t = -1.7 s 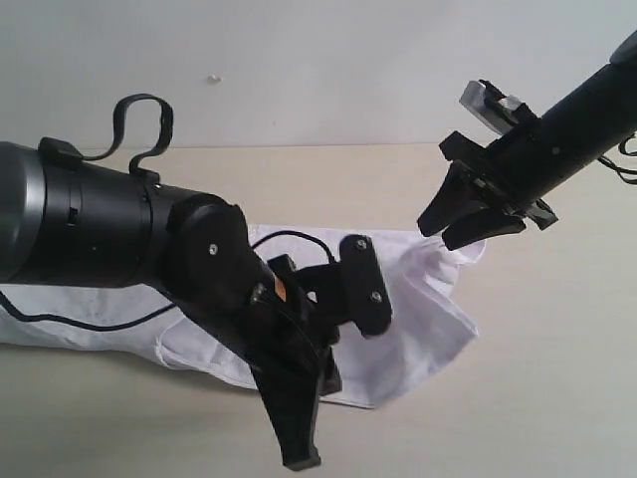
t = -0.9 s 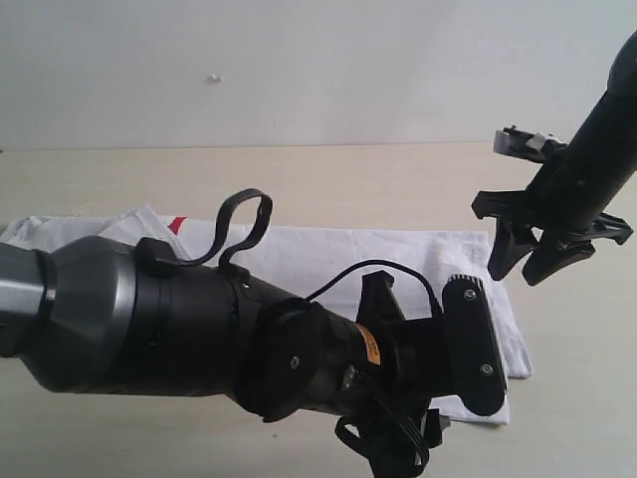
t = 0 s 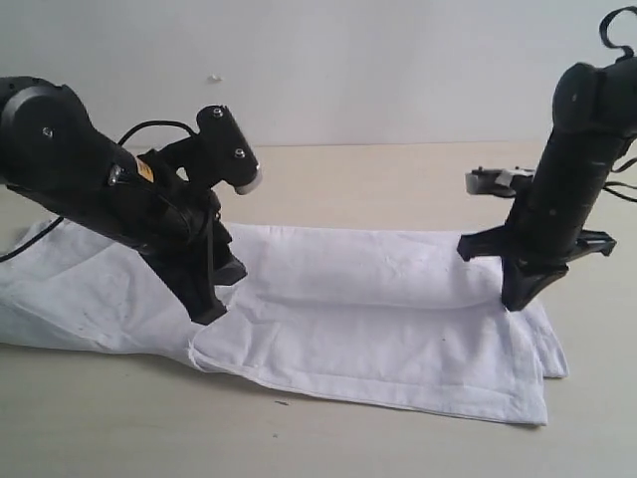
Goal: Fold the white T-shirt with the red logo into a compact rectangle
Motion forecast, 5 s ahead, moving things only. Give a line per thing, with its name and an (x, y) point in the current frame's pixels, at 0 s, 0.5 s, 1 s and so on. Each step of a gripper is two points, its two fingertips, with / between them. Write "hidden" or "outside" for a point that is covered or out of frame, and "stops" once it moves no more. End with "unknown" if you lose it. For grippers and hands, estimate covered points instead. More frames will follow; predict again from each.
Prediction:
white T-shirt with red logo: (291, 314) (292, 314) (293, 314) (293, 314) (292, 313) (289, 310) (287, 303) (323, 305) (367, 308) (380, 311) (380, 316)
robot's left gripper: (225, 245)/(241, 282) (83, 218)/(113, 241) outside outside/(31, 261) (29, 283)/(40, 280) (6, 234)/(13, 233) (56, 164)/(62, 162) (256, 142)/(262, 141) (407, 174)/(414, 174) (427, 197)/(470, 206) (331, 253)/(364, 278)
robot's right gripper: (508, 309)/(508, 309) (492, 343)/(493, 343) (454, 284)/(461, 284) (405, 191)/(429, 192) (399, 198)/(423, 199) (444, 177)/(470, 174) (452, 184)/(479, 181) (462, 156)/(491, 153) (479, 118)/(509, 115) (485, 120)/(515, 117) (499, 153)/(530, 148)

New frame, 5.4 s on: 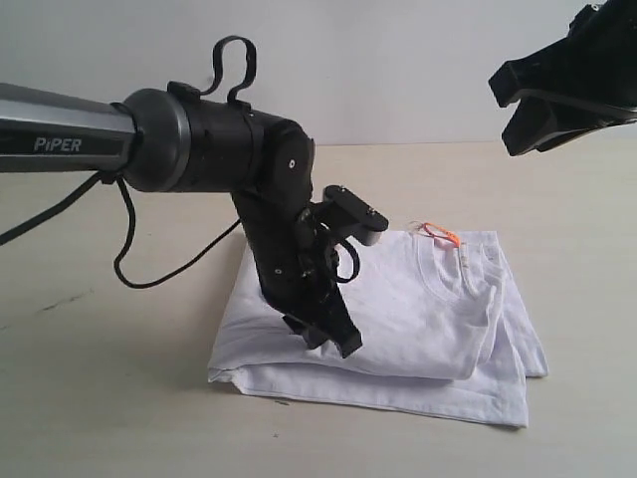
robot's left gripper: (310, 328)/(323, 344) (314, 316)/(323, 327) (276, 242)/(287, 253) (197, 245)/(209, 255) (196, 228)/(208, 238) (140, 166)/(149, 170) outside outside outside outside outside
robot's right gripper: (498, 148)/(529, 143) (497, 143)/(528, 139) (514, 251)/(542, 247) (468, 300)/(499, 303) (461, 307)/(492, 310) (463, 286)/(495, 290) (467, 241)/(500, 244) (462, 232)/(492, 235) (492, 109)/(493, 109) outside outside

